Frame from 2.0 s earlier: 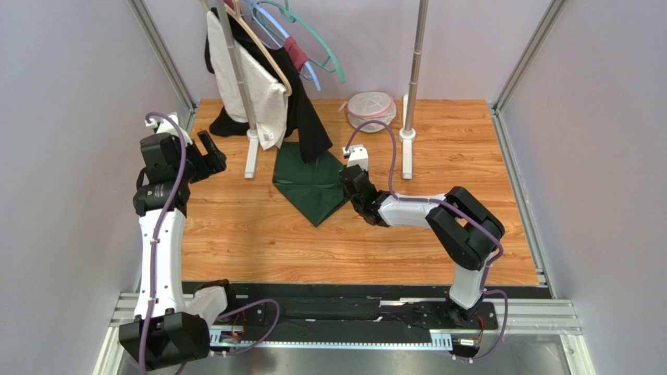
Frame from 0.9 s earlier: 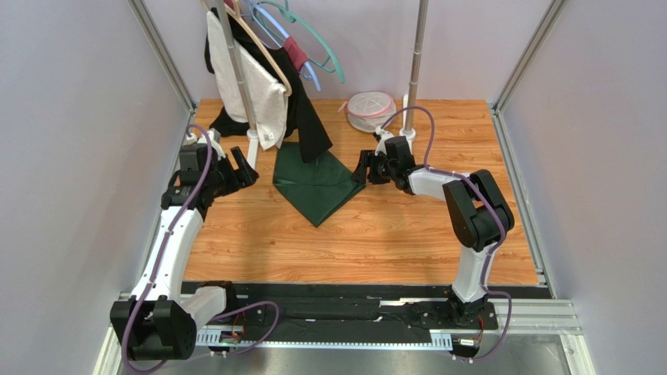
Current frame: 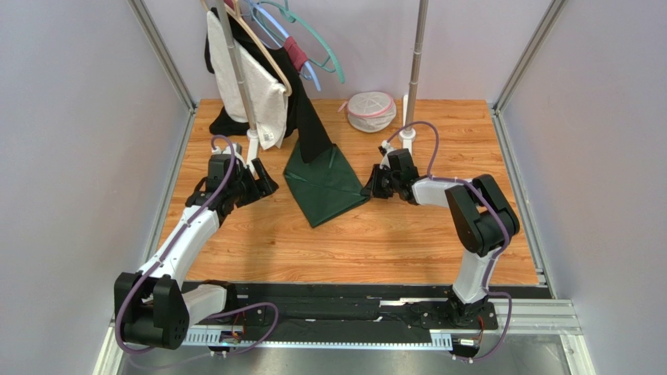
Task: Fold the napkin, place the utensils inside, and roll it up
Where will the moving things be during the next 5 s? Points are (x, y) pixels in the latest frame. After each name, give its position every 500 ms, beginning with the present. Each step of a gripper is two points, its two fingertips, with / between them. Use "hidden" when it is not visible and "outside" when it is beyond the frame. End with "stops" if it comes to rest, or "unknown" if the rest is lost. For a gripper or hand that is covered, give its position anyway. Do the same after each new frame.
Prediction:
dark green napkin: (323, 184) (342, 203) (341, 215) stops
left gripper: (257, 159)/(277, 187) (284, 180)/(300, 209) (286, 194)/(302, 222) (288, 198)/(302, 227) (289, 197)/(302, 226) (290, 194)/(302, 223) (288, 194)/(301, 223) (283, 194)/(297, 223) (283, 203)/(301, 232) (290, 212)/(306, 234) (299, 236)/(303, 240)
right gripper: (372, 173)/(364, 194) (378, 224)/(372, 237) (379, 219)/(369, 243) (344, 222)/(345, 249) (315, 250)/(331, 272) (307, 253)/(320, 267) (304, 253)/(317, 268) (315, 244)/(329, 259) (326, 236)/(335, 246) stops

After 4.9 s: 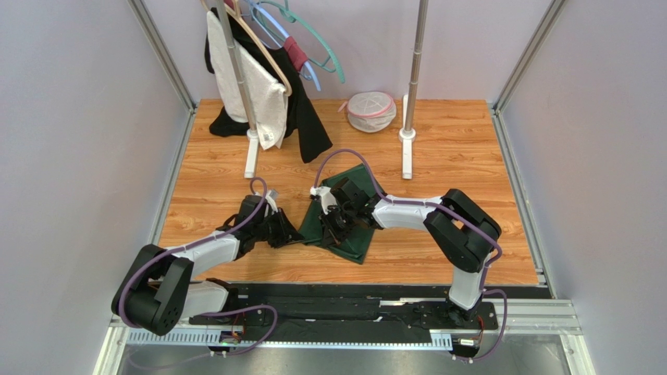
left gripper: (299, 235)/(303, 240) (298, 237)/(302, 241) (289, 237)/(291, 242) (286, 235)/(286, 240) (287, 235)/(286, 240) (267, 201)/(284, 223) (266, 197)/(289, 222) (277, 196)/(295, 222) (281, 195)/(300, 218) (287, 197)/(305, 219) (292, 199)/(306, 219)
right gripper: (327, 235)/(337, 245) (318, 230)/(330, 244) (299, 249)/(316, 264) (289, 261)/(305, 275) (286, 265)/(299, 278) (304, 249)/(317, 261) (319, 226)/(329, 236) (318, 222)/(328, 229) (325, 221)/(335, 226) stops

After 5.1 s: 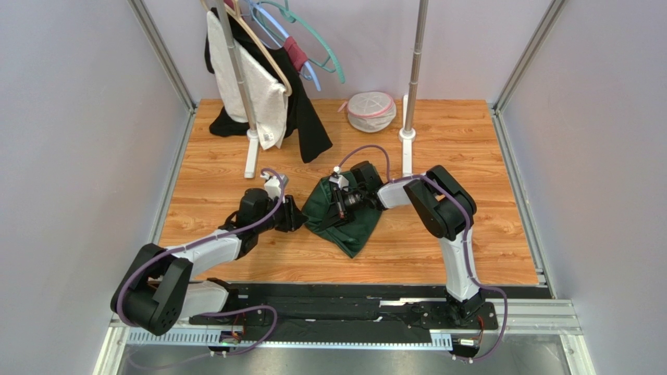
left gripper: (293, 200)/(306, 219) (302, 211)/(307, 218) (306, 210)/(310, 215) (307, 208)/(310, 213) (307, 207)/(310, 211) (306, 207)/(309, 211) (306, 207)/(308, 211) (304, 195)/(308, 211) (292, 188)/(303, 213) (289, 192)/(304, 216) (295, 194)/(313, 218)
right gripper: (327, 220)/(338, 225) (327, 220)/(338, 225) (323, 221)/(338, 226) (328, 212)/(342, 221) (312, 229)/(331, 251) (312, 233)/(332, 254) (313, 235)/(334, 256) (319, 238)/(337, 255) (333, 235)/(344, 248) (338, 235)/(346, 242) (338, 235)/(346, 240)

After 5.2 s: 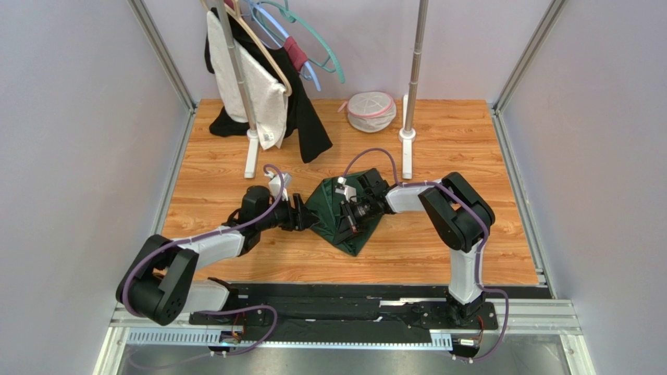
left gripper: (298, 194)/(317, 219) (298, 193)/(318, 219) (296, 197)/(315, 223) (301, 194)/(320, 221) (304, 190)/(326, 217) (306, 191)/(327, 217) (308, 187)/(329, 213) (308, 185)/(327, 212) (308, 184)/(326, 211) (308, 184)/(325, 211) (304, 183)/(319, 211)
right gripper: (338, 235)/(346, 240) (338, 235)/(346, 240) (338, 235)/(346, 240) (338, 235)/(346, 240) (337, 235)/(346, 240) (335, 234)/(347, 241) (332, 223)/(344, 236) (317, 231)/(334, 252) (323, 227)/(340, 247) (333, 221)/(346, 235) (335, 224)/(345, 235)

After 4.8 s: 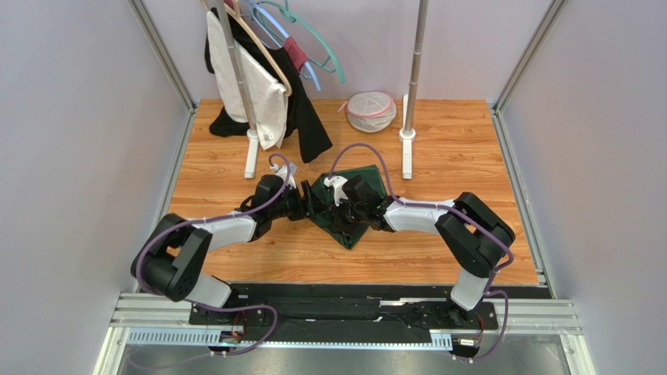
left gripper: (305, 181)/(321, 210) (303, 186)/(315, 213) (303, 192)/(312, 217) (304, 187)/(315, 214) (305, 187)/(317, 213) (305, 191)/(316, 215) (306, 205)/(311, 215) stops
right gripper: (335, 222)/(345, 233) (336, 227)/(346, 237) (339, 233)/(348, 241) (340, 235)/(349, 242) (340, 235)/(349, 243) (340, 233)/(350, 241) (345, 219)/(354, 237) (337, 229)/(345, 248) (336, 239)/(346, 258) (341, 236)/(352, 255) (344, 234)/(353, 252)

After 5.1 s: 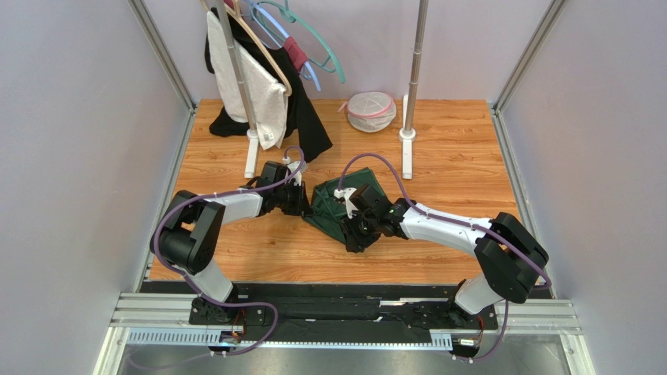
dark green napkin: (346, 207) (346, 207) (346, 208) (347, 209) (347, 209) (347, 209) (339, 213) (335, 222) (340, 224) (350, 223) (351, 223)
left gripper: (308, 209)/(311, 215) (308, 209)/(311, 215) (308, 209)/(311, 215) (308, 207)/(311, 213) (308, 207)/(310, 212) (307, 205)/(310, 211) (296, 180)/(306, 209) (286, 189)/(299, 215) (289, 195)/(309, 217) (303, 195)/(323, 219) (295, 192)/(313, 218)
right gripper: (344, 233)/(353, 251) (348, 232)/(357, 250) (346, 233)/(356, 252) (325, 229)/(342, 249) (326, 231)/(344, 249) (332, 233)/(347, 247) (331, 232)/(342, 243) (332, 242)/(341, 247) (335, 244)/(345, 248) (342, 242)/(352, 245) (343, 242)/(352, 245)

